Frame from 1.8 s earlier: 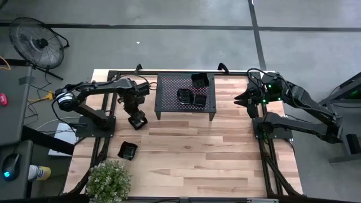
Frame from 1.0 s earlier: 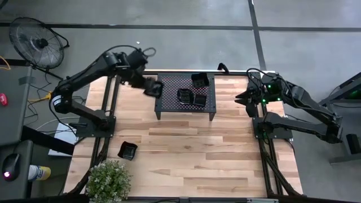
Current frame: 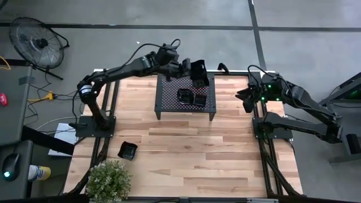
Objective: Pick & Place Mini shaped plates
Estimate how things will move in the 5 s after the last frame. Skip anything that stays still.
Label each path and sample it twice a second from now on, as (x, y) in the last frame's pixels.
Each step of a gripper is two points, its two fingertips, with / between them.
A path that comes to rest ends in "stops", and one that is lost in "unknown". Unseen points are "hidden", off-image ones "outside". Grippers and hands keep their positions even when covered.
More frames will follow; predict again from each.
black square mini plate: (197, 69) (198, 67) (198, 63) (199, 62) (199, 62) (200, 63) (200, 63) (200, 63) (199, 66) (199, 68) (202, 67)
robot's left gripper: (191, 74)/(191, 74) (192, 69)/(192, 69) (188, 61)/(188, 61) (189, 60)/(189, 60) (190, 61)/(190, 61) (190, 62)/(190, 62) (191, 63)/(191, 63) (193, 65)/(196, 68) (190, 61)/(195, 68) (183, 58)/(188, 65) (162, 49)/(169, 55)
robot's right gripper: (235, 96)/(237, 93) (223, 80)/(224, 78) (212, 72)/(214, 69) (206, 68)/(209, 65) (203, 66)/(206, 64) stops

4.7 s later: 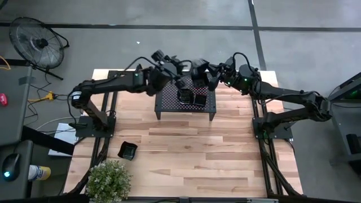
black square mini plate: (199, 68) (203, 67) (208, 65) (210, 65) (208, 67) (205, 70) (202, 73) (200, 76) (200, 79) stops
robot's left gripper: (176, 55)/(181, 62) (151, 46)/(158, 52) (144, 55)/(150, 61) (140, 69)/(145, 74) (143, 76)/(147, 81) (144, 79)/(148, 85) (145, 81)/(148, 86) stops
robot's right gripper: (204, 65)/(204, 65) (205, 65)/(205, 65) (213, 60)/(213, 60) (215, 62)/(215, 62) (210, 72)/(210, 72) (207, 71)/(207, 71) (206, 71)/(206, 71) (206, 73)/(206, 73) (206, 74)/(208, 74) (220, 64)/(223, 63) (214, 87)/(216, 85)

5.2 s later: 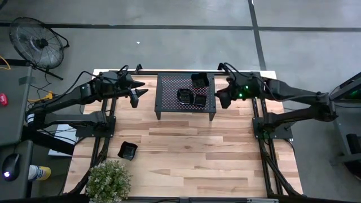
robot's left gripper: (145, 84)/(148, 89) (144, 86)/(147, 91) (145, 92)/(147, 98) (137, 114)/(138, 118) (130, 129)/(131, 135) (132, 137)/(135, 143) (132, 146)/(138, 149) (131, 151)/(137, 154) (131, 151)/(137, 153) (134, 151)/(136, 152) (134, 150)/(136, 151)
robot's right gripper: (214, 94)/(216, 92) (215, 99)/(217, 96) (214, 100)/(216, 98) (215, 107)/(217, 104) (219, 124)/(219, 120) (221, 131)/(221, 127) (223, 134)/(223, 130) stops

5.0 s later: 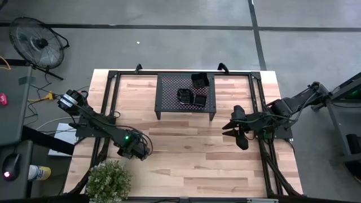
black square mini plate: (126, 149) (126, 149) (126, 149) (127, 150) (133, 151) (143, 145) (156, 141) (169, 131) (179, 116) (183, 99) (178, 92)
robot's left gripper: (134, 150)/(136, 151) (134, 148)/(138, 150) (134, 150)/(136, 150) (135, 151)/(135, 151) (141, 154)/(141, 154) (147, 153)/(147, 153) (158, 151)/(158, 151) (170, 140)/(170, 140) (176, 124)/(176, 124) (179, 105)/(179, 105) (175, 98)/(175, 98)
robot's right gripper: (222, 134)/(222, 130) (223, 135)/(223, 130) (222, 134)/(222, 130) (222, 134)/(222, 130) (222, 134)/(222, 130) (222, 134)/(222, 130) (222, 134)/(222, 130) (218, 129)/(218, 125) (210, 109)/(211, 105) (201, 98)/(203, 94) (186, 94)/(189, 89)

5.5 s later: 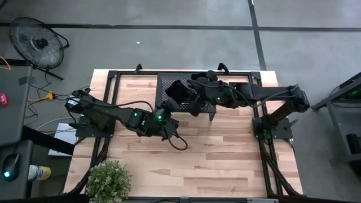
black square mini plate: (178, 92) (177, 94) (180, 96) (184, 93) (196, 80) (203, 73) (199, 75) (198, 77) (199, 78) stops
robot's left gripper: (175, 97)/(175, 97) (176, 99)/(176, 99) (180, 102)/(179, 103) (181, 101)/(179, 104) (166, 88)/(167, 93) (152, 86)/(153, 91) (142, 88)/(144, 93) (135, 92)/(136, 95) stops
robot's right gripper: (185, 91)/(188, 86) (185, 89)/(186, 88) (185, 91)/(185, 91) (188, 89)/(188, 89) (202, 77)/(202, 77) (211, 72)/(211, 72) (206, 74)/(206, 74) (205, 76)/(205, 76) (205, 78)/(205, 78) (205, 78)/(208, 78) (211, 75)/(214, 74)

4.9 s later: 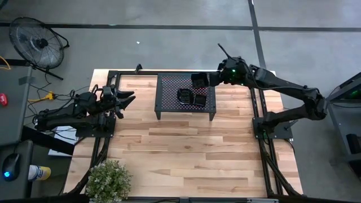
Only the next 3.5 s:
robot's left gripper: (134, 93)/(135, 96) (135, 95)/(136, 99) (139, 99)/(139, 102) (139, 98)/(139, 100) (140, 100)/(140, 102) (140, 102)/(141, 105) stops
robot's right gripper: (210, 75)/(213, 74) (216, 80)/(218, 79) (222, 96)/(222, 95) (232, 97)/(232, 96) (228, 106)/(228, 105) (226, 108)/(226, 108) stops

